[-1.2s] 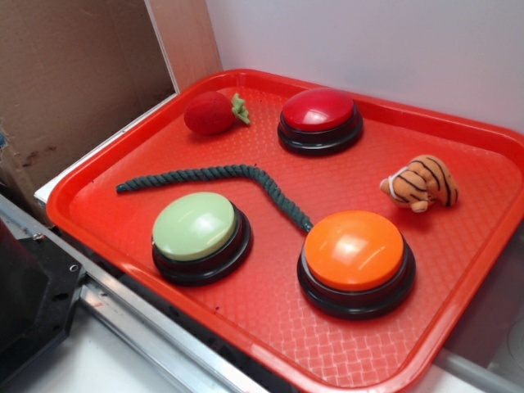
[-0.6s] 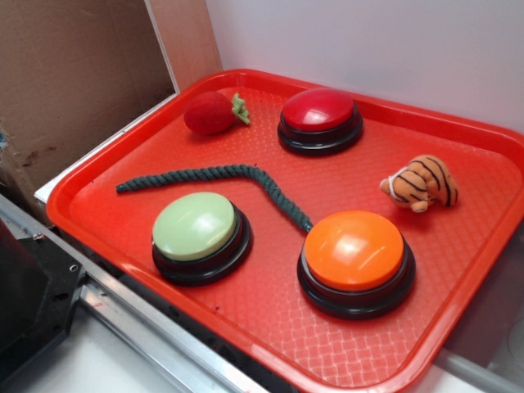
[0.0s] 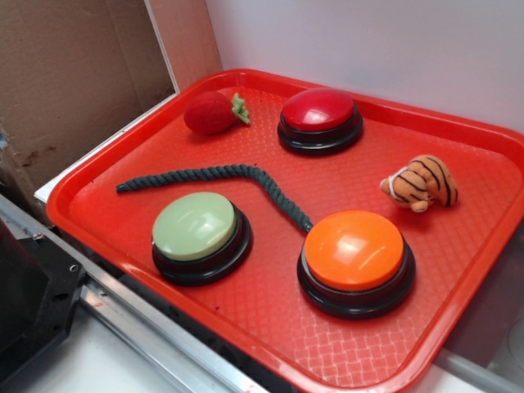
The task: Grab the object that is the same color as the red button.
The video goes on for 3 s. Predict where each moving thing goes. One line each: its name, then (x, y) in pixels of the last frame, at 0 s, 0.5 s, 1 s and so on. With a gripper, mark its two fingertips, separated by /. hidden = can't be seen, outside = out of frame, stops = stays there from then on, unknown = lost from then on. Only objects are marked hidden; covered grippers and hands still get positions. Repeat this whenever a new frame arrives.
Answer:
red plush strawberry: (215, 113) (215, 113) (215, 113) (211, 113) (206, 113) (177, 86) (85, 18)
robot's right gripper: outside (152, 21)/(170, 41) (180, 56)/(199, 78) (190, 120)/(202, 141) (193, 128)/(204, 144) (172, 108)/(188, 121) (81, 36)/(107, 37)

